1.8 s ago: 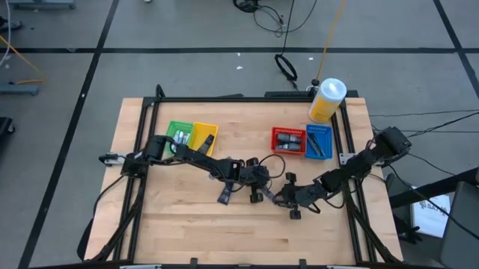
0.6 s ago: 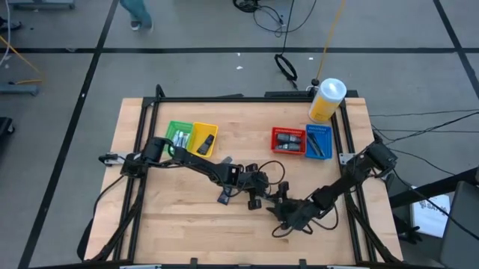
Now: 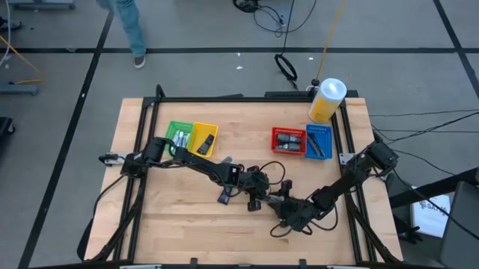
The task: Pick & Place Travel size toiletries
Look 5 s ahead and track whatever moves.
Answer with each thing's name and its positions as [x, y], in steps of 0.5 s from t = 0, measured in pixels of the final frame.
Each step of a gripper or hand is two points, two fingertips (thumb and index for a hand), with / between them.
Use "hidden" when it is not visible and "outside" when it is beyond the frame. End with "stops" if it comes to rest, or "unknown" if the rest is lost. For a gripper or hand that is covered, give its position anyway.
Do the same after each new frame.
dark comb in clear wrapper: [272, 200] hidden hidden hidden hidden hidden hidden hidden [317, 143] stops
human hand: outside outside outside outside outside outside outside [65, 25]/[61, 30] [91, 25]/[91, 33] [139, 1]/[133, 3] outside
robot's left gripper: [264, 194]/[264, 194] [263, 194]/[263, 194] [262, 192]/[262, 193] [255, 177]/[255, 178] [256, 179]/[256, 180] [255, 179]/[256, 180] [255, 179]/[256, 180] [256, 179]/[256, 180] [249, 174]/[249, 174] [207, 166]/[207, 166] [208, 181]/[213, 187]
robot's right gripper: [269, 199]/[270, 190] [269, 197]/[270, 189] [269, 196]/[269, 196] [287, 182]/[287, 182] [325, 146]/[326, 146] [318, 142]/[318, 141] [317, 144]/[320, 142] [311, 134]/[318, 129] [274, 169]/[275, 164] [267, 184]/[267, 181] [265, 185]/[266, 179]

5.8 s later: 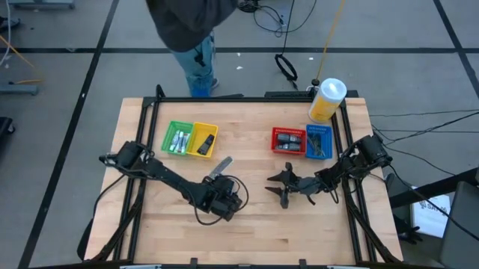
dark comb in clear wrapper: [220, 167] [220, 167] [220, 167] [220, 167] [220, 167] [220, 167] [220, 167] [220, 167] hidden [221, 167] [228, 177]
human hand: outside outside [225, 35]/[219, 44] outside outside [79, 21]/[69, 31] [89, 39]/[91, 47] outside outside outside outside
robot's left gripper: [226, 184]/[237, 192] [228, 179]/[234, 184] [218, 166]/[224, 171] [205, 129]/[210, 133] [203, 127]/[209, 131] [202, 129]/[208, 133] [195, 133]/[204, 140] [210, 147]/[217, 157] [229, 177]/[233, 183] [224, 161]/[225, 161] [224, 172]/[224, 172]

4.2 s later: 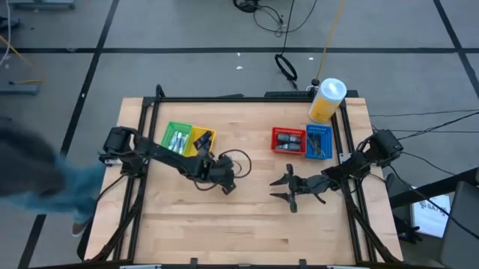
dark comb in clear wrapper: hidden [221, 167] [234, 184] [236, 188] [238, 193] [241, 197] [245, 201] [250, 204] [257, 203] stops
robot's left gripper: [229, 171]/[230, 172] [222, 162]/[222, 162] [238, 187]/[238, 187] [245, 208]/[245, 208] [223, 213]/[223, 214] [225, 198]/[226, 199] [251, 187]/[251, 188] [242, 206]/[243, 207] [249, 204]/[249, 205] [251, 201]/[251, 201] [251, 199]/[251, 199]
robot's right gripper: [269, 194]/[269, 185] [270, 194]/[269, 185] [269, 194]/[269, 185] [264, 200]/[263, 192] [251, 186]/[252, 178] [251, 190]/[251, 185] [258, 224]/[257, 220] [260, 216]/[257, 207] [262, 211]/[256, 203] [260, 206]/[255, 200] [264, 206]/[258, 199]

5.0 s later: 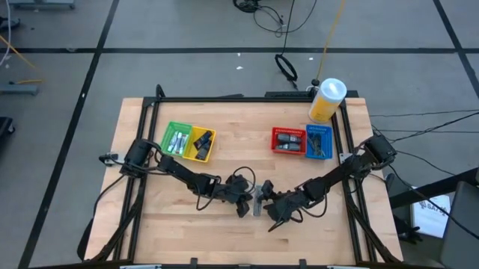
robot's left gripper: [251, 199]/[251, 199] [251, 193]/[251, 193] [251, 196]/[251, 196] [254, 201]/[254, 201] [253, 199]/[253, 200] [241, 192]/[242, 192] [244, 197]/[245, 198] stops
robot's right gripper: [264, 206]/[258, 199] [259, 201]/[254, 194] [258, 199]/[254, 192] [258, 198]/[255, 193] [258, 200]/[257, 199] [274, 184]/[274, 183] [316, 141]/[317, 140] [323, 144]/[324, 144] [314, 144]/[320, 139] [292, 167]/[292, 159] [306, 179]/[303, 173]

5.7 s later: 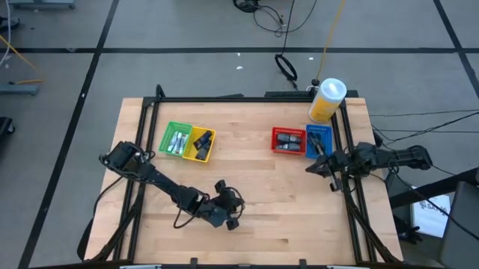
robot's left gripper: [246, 201]/[246, 201] [247, 196]/[247, 197] [247, 196]/[247, 197] [234, 186]/[234, 187] [234, 166]/[235, 167] [203, 156]/[203, 157] [190, 156]/[190, 157] [189, 164]/[189, 165] stops
robot's right gripper: [307, 170]/[307, 170] [302, 165]/[302, 165] stops

